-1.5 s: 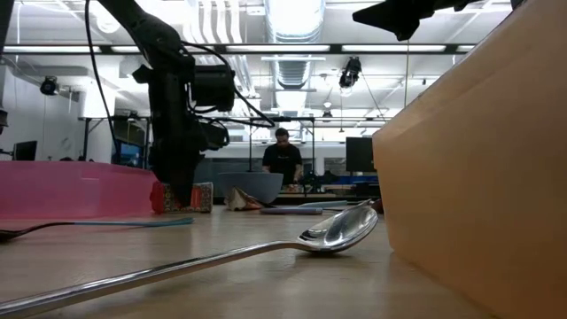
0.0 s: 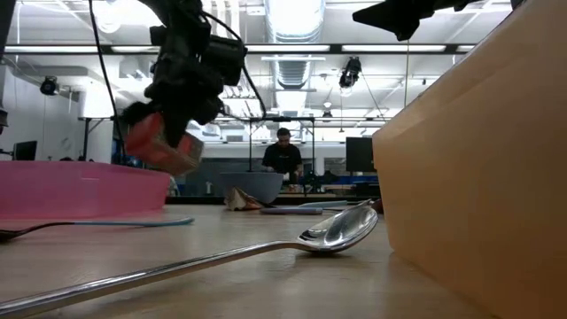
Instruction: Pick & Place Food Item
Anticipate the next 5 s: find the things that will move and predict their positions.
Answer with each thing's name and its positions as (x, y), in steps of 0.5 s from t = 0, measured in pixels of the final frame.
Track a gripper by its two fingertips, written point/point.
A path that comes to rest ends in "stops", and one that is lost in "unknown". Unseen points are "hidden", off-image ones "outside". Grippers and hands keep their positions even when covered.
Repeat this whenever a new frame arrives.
red smoked paprika tin: (164, 145) (158, 158) (151, 170) (152, 179) (154, 181) (155, 181) (156, 181) (158, 181) (158, 184) stops
robot's left gripper: (148, 156)/(168, 146) (123, 157)/(156, 144) (122, 170)/(162, 163) (127, 185)/(171, 177) (132, 190)/(175, 182) (131, 187)/(175, 180) (135, 189)/(178, 180) (136, 189)/(179, 179) (135, 191)/(189, 176) (143, 177)/(190, 163) (164, 139)/(203, 121)

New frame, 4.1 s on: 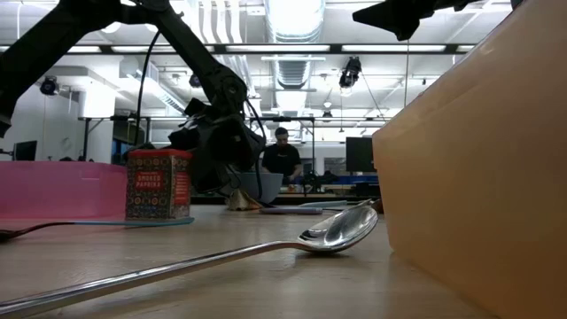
red smoked paprika tin: (159, 185) (161, 186) (161, 186) (161, 186) (161, 186) (161, 186) (161, 186) (161, 186) (161, 186) (163, 185) (171, 180)
robot's left gripper: (137, 191)/(188, 177) (145, 170)/(192, 156) (174, 133)/(208, 114) (213, 76)/(215, 56) (188, 97)/(165, 85) (179, 120)/(155, 113) (172, 148)/(149, 150) (171, 168)/(149, 171) (166, 173)/(149, 176) (166, 173)/(151, 175) (174, 170)/(161, 170)

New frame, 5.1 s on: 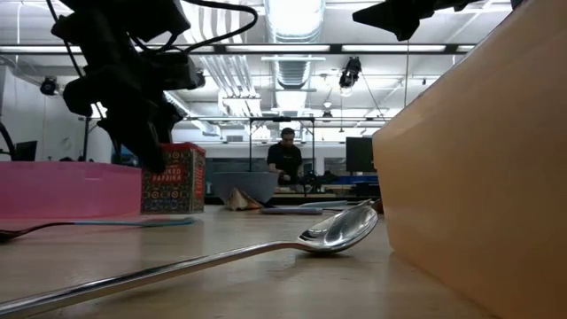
red smoked paprika tin: (173, 178) (208, 150) (262, 127) (326, 139) (342, 154) (329, 173) (324, 181) (321, 186) stops
robot's left gripper: (175, 169)/(163, 169) (205, 139)/(198, 136) (253, 121)/(253, 118) (310, 130)/(315, 129) (324, 146)/(332, 144) (312, 164)/(319, 163) (305, 173)/(313, 173) (303, 174)/(315, 172) (303, 148)/(317, 142) (295, 86)/(308, 69) (237, 62)/(239, 38)

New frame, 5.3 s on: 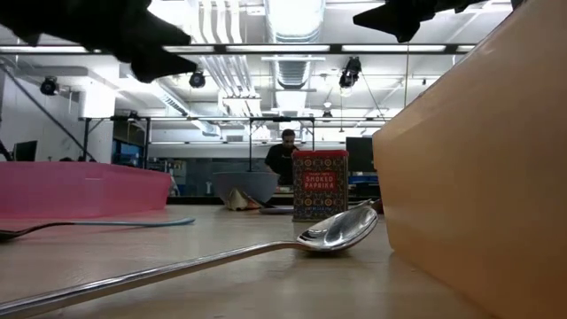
robot's left gripper: (197, 66)/(190, 41) (166, 63)/(152, 36) (162, 66)/(147, 39) (162, 66)/(147, 39) (160, 75)/(145, 50) stops
robot's right gripper: outside/(352, 21) outside/(352, 21) outside/(352, 21) outside/(352, 21) outside/(352, 21) outside/(352, 21) outside/(352, 21) outside/(352, 21) outside/(352, 26) (348, 9)/(357, 43) (339, 34)/(348, 62)

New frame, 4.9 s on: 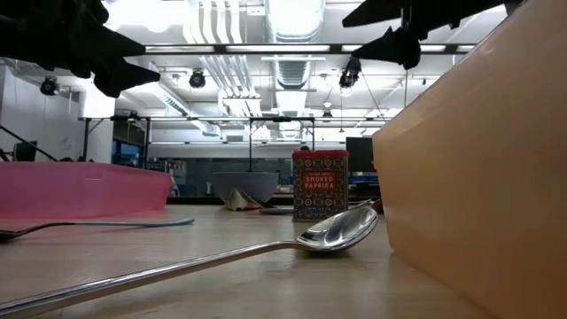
red smoked paprika tin: (321, 186) (321, 186) (321, 186) (321, 186) (321, 186) (321, 186) (320, 186) (319, 186) (319, 186) (318, 185) (331, 163)
robot's left gripper: (160, 77)/(145, 52) (160, 77)/(145, 53) (160, 77)/(145, 53) (160, 78)/(145, 54) (154, 98)/(138, 80) (137, 132)/(117, 124) (135, 136)/(114, 128) stops
robot's right gripper: (341, 27)/(351, 56) (327, 63)/(334, 86) (309, 79)/(311, 100) (307, 116)/(310, 132) (316, 142)/(318, 152) (320, 167)/(323, 172) (323, 173)/(325, 177) (321, 173)/(323, 176) (321, 173)/(323, 176) (319, 172)/(322, 175) (319, 159)/(321, 164)

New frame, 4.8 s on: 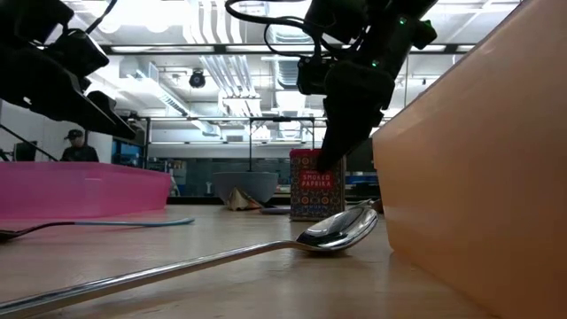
red smoked paprika tin: (317, 184) (353, 131) (398, 88) (449, 94) hidden hidden hidden hidden hidden hidden hidden
robot's right gripper: (319, 171)/(322, 174) (335, 121)/(339, 130) (399, 68)/(405, 81) (461, 82)/(469, 91) (495, 129)/(508, 134) (484, 161)/(502, 165) (481, 174)/(500, 176) (473, 173)/(503, 177) (469, 165)/(500, 170) (452, 109)/(476, 119) (399, 56)/(414, 76)

